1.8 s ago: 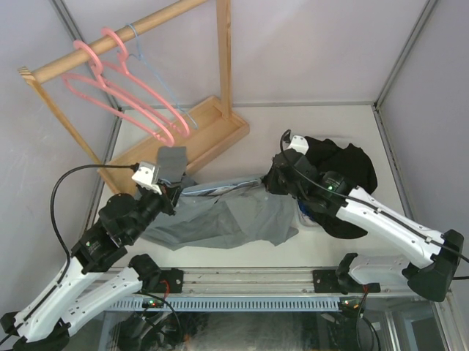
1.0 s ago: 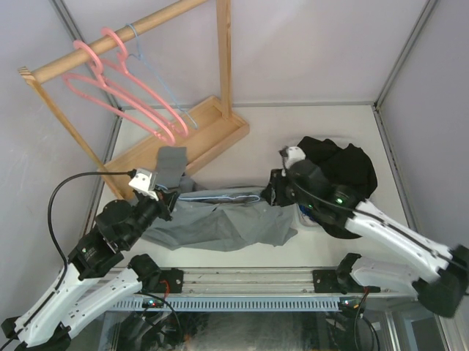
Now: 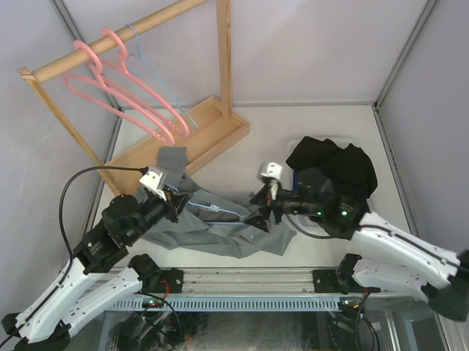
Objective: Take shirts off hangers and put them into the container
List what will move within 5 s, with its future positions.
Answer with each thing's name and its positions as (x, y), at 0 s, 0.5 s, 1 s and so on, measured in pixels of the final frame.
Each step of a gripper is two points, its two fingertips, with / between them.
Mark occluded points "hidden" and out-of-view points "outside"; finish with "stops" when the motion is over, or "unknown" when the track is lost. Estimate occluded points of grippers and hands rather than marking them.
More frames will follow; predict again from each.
light blue wire hanger: (211, 212) (209, 206) (213, 201) (223, 195) (236, 183) (241, 146) (238, 111) (206, 84) (183, 73) (168, 96) (154, 120)
robot's left gripper: (191, 192)/(191, 192) (186, 192)/(196, 197) (171, 192)/(193, 199) (188, 196)/(196, 197) (167, 198)/(167, 198) (182, 204)/(182, 204) (196, 210)/(196, 210) (196, 211)/(196, 211) (197, 211)/(197, 211) (196, 210)/(196, 210) (186, 211)/(201, 215)
robot's right gripper: (243, 220)/(249, 203) (239, 220)/(240, 220) (251, 223)/(251, 223) (249, 223)/(249, 223) (277, 214)/(277, 214) (288, 194)/(289, 193) (259, 145)/(259, 145) (216, 97)/(216, 97) (209, 112)/(211, 111) (222, 118)/(224, 117) (223, 157)/(231, 155)

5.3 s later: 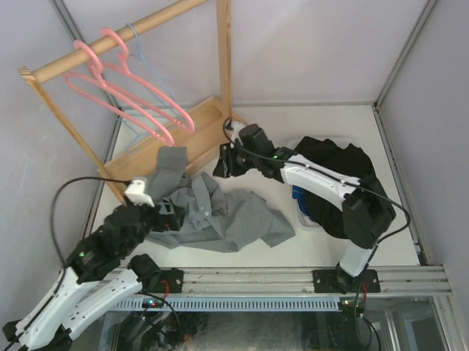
robot's left gripper: (162, 206)/(186, 207) (138, 199)/(164, 192) (152, 211)/(172, 199) (140, 215)/(161, 201) (141, 215)/(162, 201) (142, 213)/(163, 200) (145, 211)/(166, 198) stops
robot's right gripper: (214, 174)/(221, 172) (209, 202)/(217, 199) (196, 128)/(205, 132) (186, 122)/(193, 128) (187, 122)/(194, 128) (190, 127)/(197, 133) (189, 119)/(193, 127) (190, 124)/(194, 131) (190, 122)/(192, 126) stops

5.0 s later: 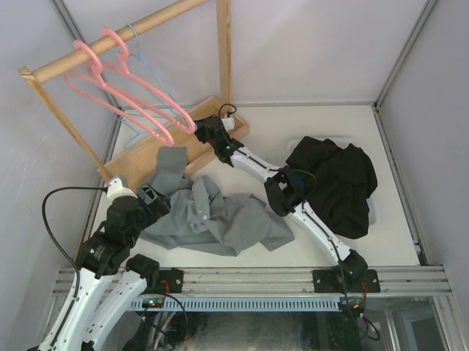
gray button-up shirt: (209, 211) (209, 211) (208, 213) (207, 214) (207, 214) (207, 214) (207, 214) (207, 214) (211, 214) (219, 212) (223, 212)
wooden clothes rack: (155, 102) (155, 102) (162, 103) (165, 104) (165, 104) (165, 104) (165, 104) (166, 104) (179, 102) (205, 99) (215, 98)
robot's left gripper: (146, 210)/(167, 197) (148, 208)/(170, 196) (148, 189)/(172, 179) (145, 172)/(170, 166) (146, 177)/(170, 169) (137, 196)/(159, 183) (102, 206)/(125, 188) (106, 207)/(129, 190) (116, 207)/(140, 190) (114, 201)/(137, 183) (118, 190)/(135, 170)
robot's right gripper: (191, 123)/(193, 126) (194, 126)/(194, 127) (202, 135)/(204, 137) (212, 121)/(217, 125) (230, 149)/(237, 151) (241, 159)/(256, 159) (233, 142)/(248, 140) (231, 141)/(245, 138) (252, 138)/(266, 139) (279, 131)/(293, 134) (278, 136)/(292, 138)

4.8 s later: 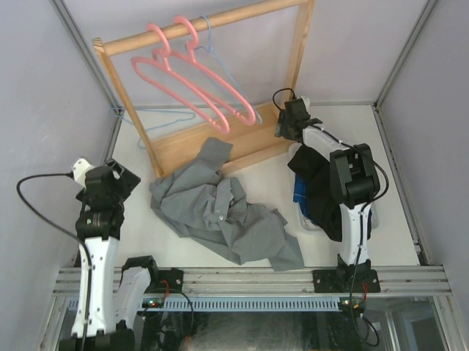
robot's left gripper: (112, 196)/(130, 175) (117, 183)/(132, 165) (125, 157)/(134, 142) (130, 149)/(138, 138) (133, 153)/(140, 143) (135, 148)/(140, 142) (136, 150)/(140, 145) (137, 149)/(140, 147) (141, 146)/(141, 146) (139, 121)/(139, 121) (129, 121)/(129, 121)
robot's right gripper: (282, 134)/(296, 136) (265, 137)/(278, 138) (249, 150)/(261, 149) (251, 162)/(263, 161) (255, 161)/(266, 162) (255, 166)/(266, 167) (256, 165)/(266, 167) (256, 165)/(266, 167) (256, 164)/(266, 166) (256, 164)/(266, 166) (255, 168)/(265, 170)

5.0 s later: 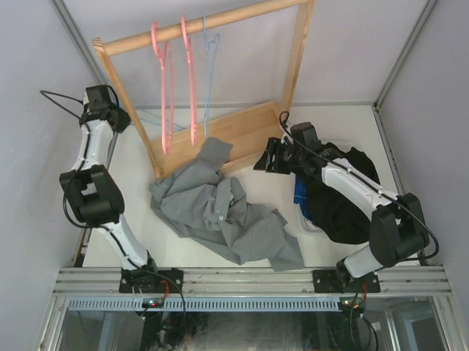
light blue wire hanger: (145, 121) (126, 118) (107, 116) (98, 125) (97, 147) (129, 182) (156, 211) (169, 224) (169, 224) (170, 221) (172, 213)
robot's left gripper: (129, 121)/(129, 121) (113, 125)/(113, 125) (96, 133)/(96, 133) (82, 143)/(82, 143) (67, 133)/(67, 133) (106, 166)/(106, 166) (145, 194)/(145, 194) (146, 202)/(162, 199) (163, 220)/(179, 213) (177, 229)/(179, 229) (183, 218)/(183, 218)
robot's right gripper: (255, 168)/(265, 170) (253, 171)/(264, 173) (249, 175)/(260, 176) (244, 179)/(255, 179) (244, 179)/(255, 180) (233, 190)/(243, 186) (223, 210)/(225, 194) (213, 211)/(218, 198) (219, 220)/(228, 209) (248, 195)/(259, 188) (255, 194)/(267, 188)

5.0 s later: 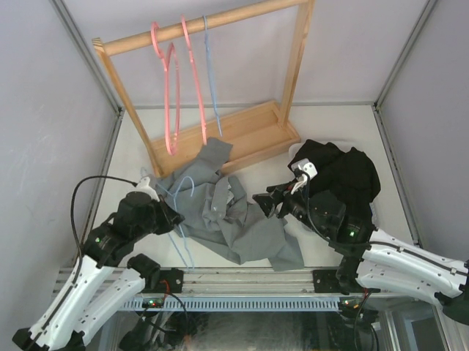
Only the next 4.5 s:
light blue wire hanger: (172, 213) (187, 234) (195, 242) (202, 245) (204, 246) (205, 250) (203, 258) (203, 255) (202, 250) (198, 247)
robot's left gripper: (183, 218)/(183, 218) (191, 250)/(191, 250) (191, 268)/(191, 268) (195, 268)/(195, 268) (200, 266)/(200, 266) (200, 270)/(200, 270) (199, 270)/(199, 270) (198, 260)/(198, 260) (198, 259)/(198, 259) (196, 256)/(196, 256)
robot's right gripper: (255, 194)/(267, 188) (260, 207)/(268, 192) (251, 226)/(250, 209) (243, 220)/(241, 206) (249, 224)/(247, 209) (247, 202)/(245, 175) (251, 226)/(240, 204) (250, 234)/(241, 213) (245, 238)/(235, 216) (243, 231)/(243, 231)

